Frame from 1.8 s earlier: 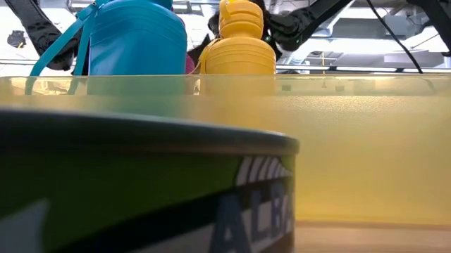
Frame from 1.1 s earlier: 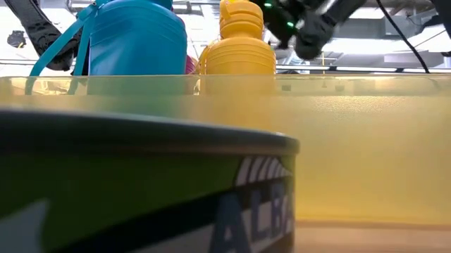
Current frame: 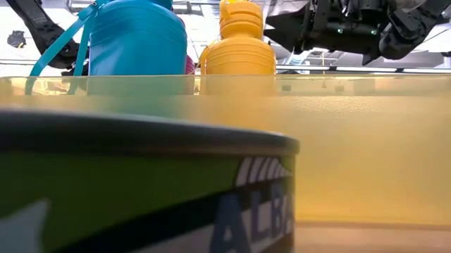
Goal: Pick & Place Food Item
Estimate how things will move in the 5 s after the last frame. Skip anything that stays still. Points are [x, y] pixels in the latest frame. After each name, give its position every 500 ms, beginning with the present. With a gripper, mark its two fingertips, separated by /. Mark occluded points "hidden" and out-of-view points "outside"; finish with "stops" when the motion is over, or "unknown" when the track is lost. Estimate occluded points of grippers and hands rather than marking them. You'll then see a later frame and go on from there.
orange food item: hidden hidden hidden hidden hidden hidden hidden [14, 82] [48, 19] [95, 34] hidden
robot's left gripper: [136, 123]/[144, 126] [139, 117]/[153, 119] [152, 77]/[148, 65] [92, 85]/[48, 68] [90, 103]/[31, 115] [85, 112]/[19, 127] [77, 130]/outside [65, 131]/[7, 136] [93, 5]/outside [124, 7]/outside [159, 67]/[163, 63]
robot's right gripper: [266, 20]/[264, 32] [265, 23]/[263, 35] [264, 34]/[262, 45] [264, 44]/[262, 56] [265, 53]/[262, 65] [267, 63]/[264, 75] [267, 64]/[264, 76] [268, 63]/[264, 75] stops

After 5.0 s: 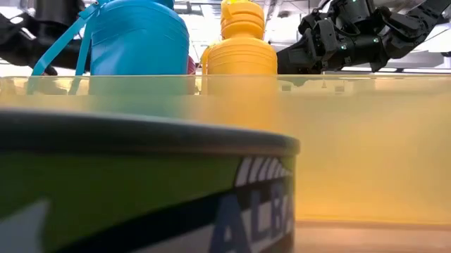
robot's left gripper: [159, 67]/[163, 63] [146, 108]/[154, 108] [139, 122]/[154, 125] [158, 105]/[170, 104] [160, 80]/[166, 73] [157, 83]/[163, 78] [154, 103]/[165, 102] [138, 125]/[152, 129] [132, 135]/[145, 140] [131, 140]/[144, 144] [134, 138]/[138, 139]
robot's right gripper: [267, 59]/[263, 73] [268, 60]/[264, 74] [268, 64]/[265, 79] [265, 67]/[266, 80] [271, 79]/[268, 88] [266, 75]/[264, 82] [265, 79]/[265, 85] [275, 92]/[272, 98] stops

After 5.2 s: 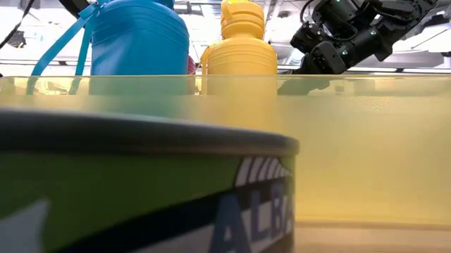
robot's left gripper: [139, 132]/[139, 132] [151, 117]/[154, 117] [142, 137]/[151, 138] [150, 125]/[159, 125] [148, 133]/[158, 134] [129, 147]/[143, 151] [137, 137]/[147, 139] [206, 83]/[212, 78] [261, 76]/[266, 69] [296, 86]/[301, 80] [292, 83]/[304, 76]
robot's right gripper: [275, 92]/[272, 98] [276, 88]/[271, 95] [280, 89]/[274, 97] [283, 89]/[275, 97] [289, 93]/[279, 102] [290, 95]/[281, 104] [290, 95]/[281, 105] [262, 41]/[255, 55] outside/[270, 0] outside/[276, 1] outside/[276, 5]

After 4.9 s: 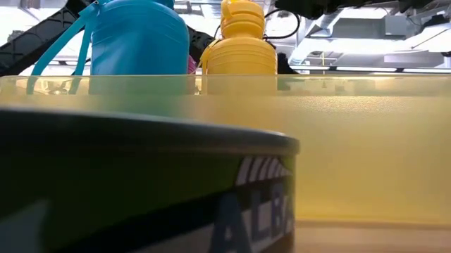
robot's left gripper: [291, 85]/[304, 77] [255, 70]/[262, 66] [160, 95]/[167, 96] [140, 126]/[143, 126] [132, 147]/[134, 146] [136, 141]/[139, 141] [210, 67]/[212, 62] [261, 71]/[264, 65] [284, 71]/[288, 66] [298, 85]/[302, 82] [293, 87]/[302, 79]
robot's right gripper: outside/[276, 4] outside/[280, 3] [291, 2]/[283, 14] [292, 4]/[284, 17] [294, 7]/[285, 20] [294, 9]/[285, 21] outside/[282, 4] outside/[287, 3] outside outside outside

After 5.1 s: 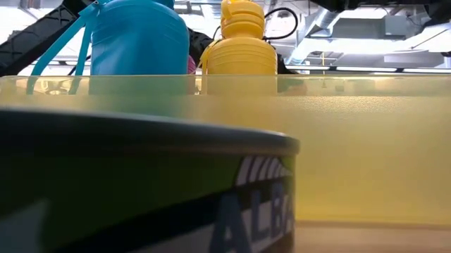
robot's left gripper: [293, 87]/[302, 79] [277, 39]/[280, 30] [196, 55]/[197, 44] [159, 107]/[162, 97] [136, 132]/[145, 115] [140, 151]/[152, 139] [146, 152]/[147, 151] [144, 127]/[144, 127] [145, 104]/[145, 104] [134, 99]/[134, 99] [129, 129]/[130, 129]
robot's right gripper: outside outside [290, 47]/[288, 54] [269, 100]/[265, 104] [272, 100]/[269, 105] [277, 102]/[272, 106] stops

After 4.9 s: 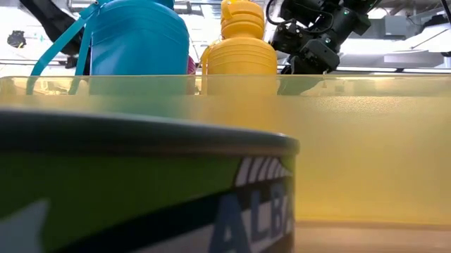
robot's left gripper: [130, 124]/[130, 124] [134, 115]/[139, 115] [153, 85]/[160, 81] [156, 90]/[162, 87] [158, 88]/[162, 85] [161, 89]/[164, 85] [146, 100]/[150, 97] [151, 90]/[155, 86] [147, 102]/[151, 97] [147, 102]/[153, 97] [157, 96]/[161, 90]
robot's right gripper: [278, 102]/[272, 106] [291, 119]/[278, 119] [282, 169]/[270, 154] [273, 158]/[273, 158] [257, 133]/[257, 133] [217, 81]/[217, 81] [182, 74]/[182, 74] [178, 95]/[178, 95] [180, 93]/[180, 93] [205, 89]/[205, 89] [200, 78]/[208, 92]

